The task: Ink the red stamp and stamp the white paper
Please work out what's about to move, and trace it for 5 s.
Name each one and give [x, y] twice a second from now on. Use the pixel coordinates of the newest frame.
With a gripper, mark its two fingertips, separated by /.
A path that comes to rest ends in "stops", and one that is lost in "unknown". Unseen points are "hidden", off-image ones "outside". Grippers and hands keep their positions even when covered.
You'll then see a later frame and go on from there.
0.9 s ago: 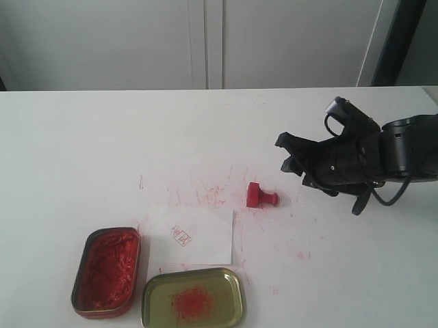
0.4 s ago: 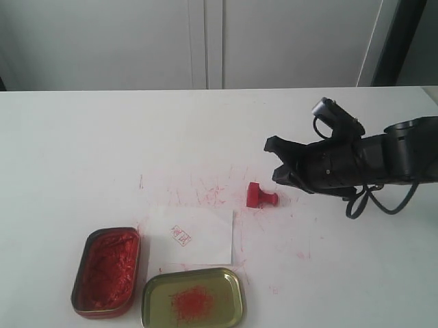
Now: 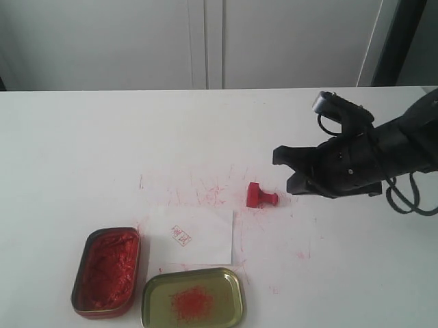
robot's right gripper: [287, 189]/[287, 189] [341, 230]/[341, 230] [363, 225]/[363, 225] [427, 212]/[427, 212] outside outside outside outside outside outside outside

